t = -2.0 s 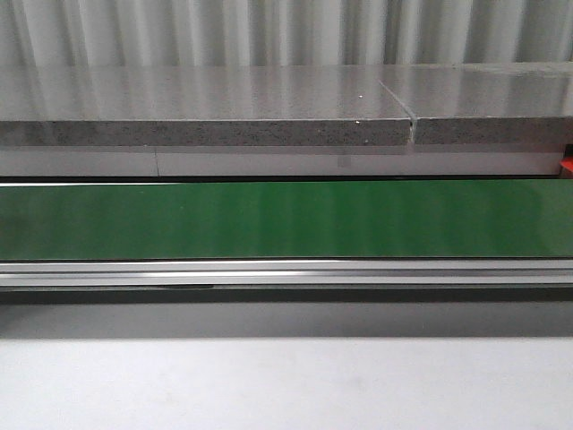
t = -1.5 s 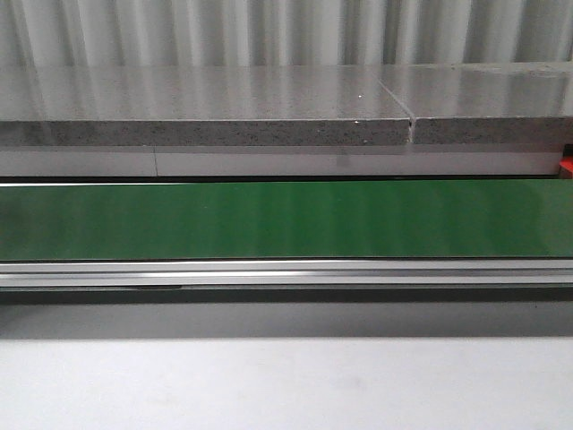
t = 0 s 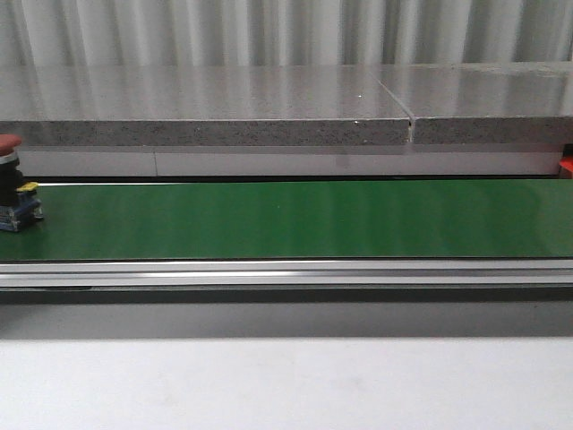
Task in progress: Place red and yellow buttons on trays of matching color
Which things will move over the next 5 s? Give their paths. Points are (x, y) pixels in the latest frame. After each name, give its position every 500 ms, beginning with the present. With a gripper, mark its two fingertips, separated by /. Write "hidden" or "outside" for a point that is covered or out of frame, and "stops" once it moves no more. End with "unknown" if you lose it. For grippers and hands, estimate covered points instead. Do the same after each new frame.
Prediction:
red mushroom push button: (13, 183) (35, 183) (62, 182) (89, 182) (116, 182) (145, 181) (173, 181) (199, 181) (223, 181) (250, 181) (274, 180)
yellow mushroom push button: hidden hidden hidden hidden hidden hidden hidden (2, 202) (8, 187) (23, 183) (43, 182)
robot's right gripper: outside outside outside outside outside outside outside outside outside (376, 59)/(443, 54) (279, 145)/(329, 132)

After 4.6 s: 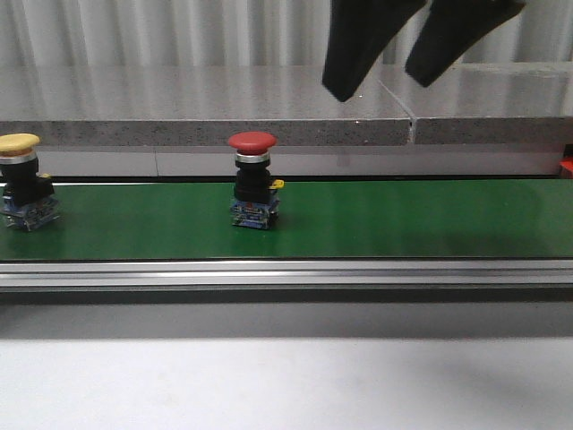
red mushroom push button: (255, 181) (278, 180) (295, 164) (360, 130) (498, 66) hidden hidden hidden hidden hidden hidden
yellow mushroom push button: (26, 183) (47, 182) (75, 182) (102, 182) (129, 182) (157, 181) (184, 181) (211, 181) (237, 180) (265, 180) (291, 180)
robot's right gripper: (348, 77)/(411, 69) (269, 155)/(318, 142) (263, 161)/(290, 152) (311, 89)/(343, 90) (466, 38)/(501, 43) outside outside outside outside outside outside

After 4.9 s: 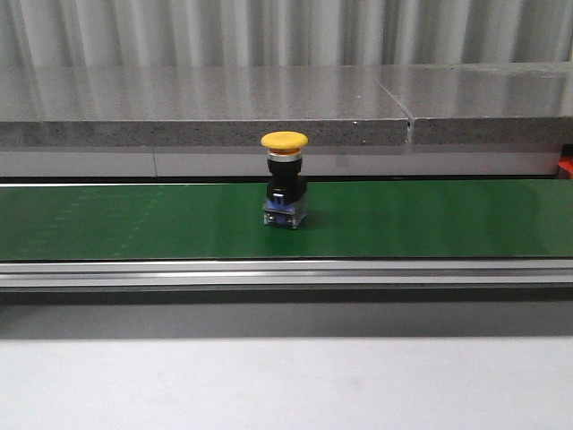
yellow mushroom push button: (285, 180) (314, 180) (343, 179) (369, 179) (396, 178) (421, 174) (441, 164) (481, 112) hidden hidden hidden
robot's right gripper: outside outside outside (533, 6)/outside (489, 54)/(544, 60) (450, 147)/(495, 143) (428, 162)/(455, 157) (456, 94)/(489, 94) outside outside outside

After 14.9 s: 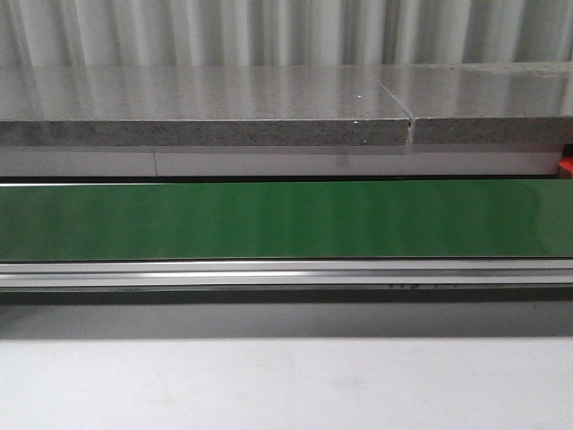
yellow mushroom push button: hidden hidden hidden hidden (7, 196) (27, 196) (55, 196) (80, 196) (109, 196) (141, 196) (171, 195)

